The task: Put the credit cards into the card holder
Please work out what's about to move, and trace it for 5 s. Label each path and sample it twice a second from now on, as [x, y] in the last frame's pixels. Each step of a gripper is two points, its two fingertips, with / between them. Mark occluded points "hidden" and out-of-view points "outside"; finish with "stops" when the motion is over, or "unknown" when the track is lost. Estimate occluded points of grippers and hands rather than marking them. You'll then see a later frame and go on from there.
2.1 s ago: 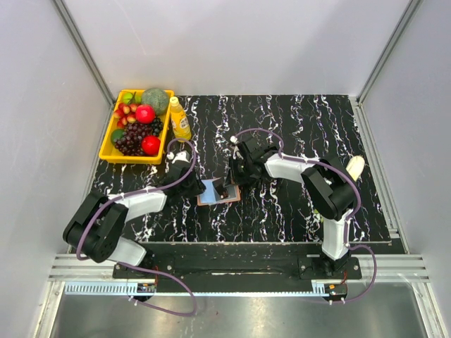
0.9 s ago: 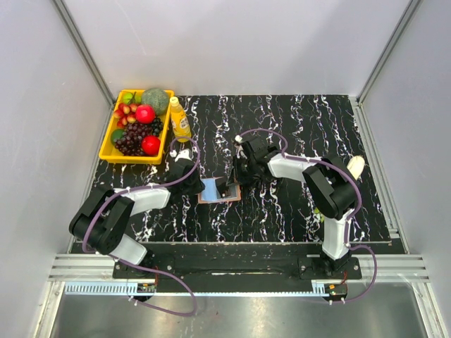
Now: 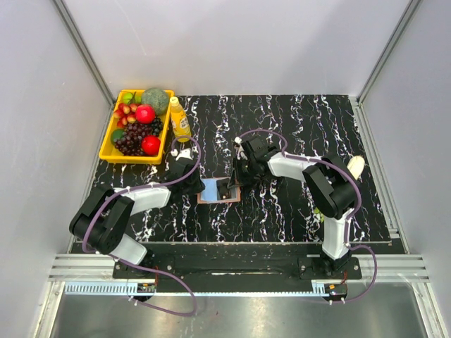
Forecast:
tan leather card holder: [218, 190] [218, 191] [218, 191] [218, 191] [217, 193] [216, 194] [215, 195] [215, 195] [214, 195] [211, 195] [207, 193]
black credit card: [224, 189] [219, 189] [215, 190] [212, 191] [209, 192] [207, 193] [205, 195] [205, 195] [205, 195] [201, 195] [199, 194]
left gripper: [205, 186]/[203, 190] [205, 186]/[203, 190] [205, 186]/[203, 191] [205, 187]/[202, 192] [204, 188]/[201, 193] [203, 189]/[200, 194] [198, 189]/[195, 194] [195, 187]/[191, 194] [190, 194]/[187, 199] [189, 197]/[187, 201] [188, 197]/[186, 201]
right gripper: [228, 187]/[233, 186] [223, 187]/[228, 185] [218, 188]/[222, 188] [214, 189]/[218, 191] [210, 190]/[216, 192] [207, 190]/[215, 193] [208, 190]/[219, 192] [221, 189]/[228, 190] [228, 190]/[233, 191] [226, 192]/[230, 193] [224, 188]/[228, 189]

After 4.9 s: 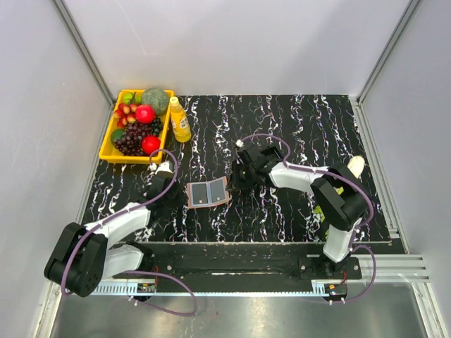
tan leather card holder: [208, 193] [204, 192] [201, 192] stops
right gripper: [226, 188]/[230, 189] [211, 187]/[216, 189] [200, 187]/[204, 188] [197, 183]/[202, 185] [208, 182]/[214, 183] [216, 189]/[221, 190] [209, 192]/[214, 194] [205, 194]/[209, 195] [203, 194]/[207, 196] stops

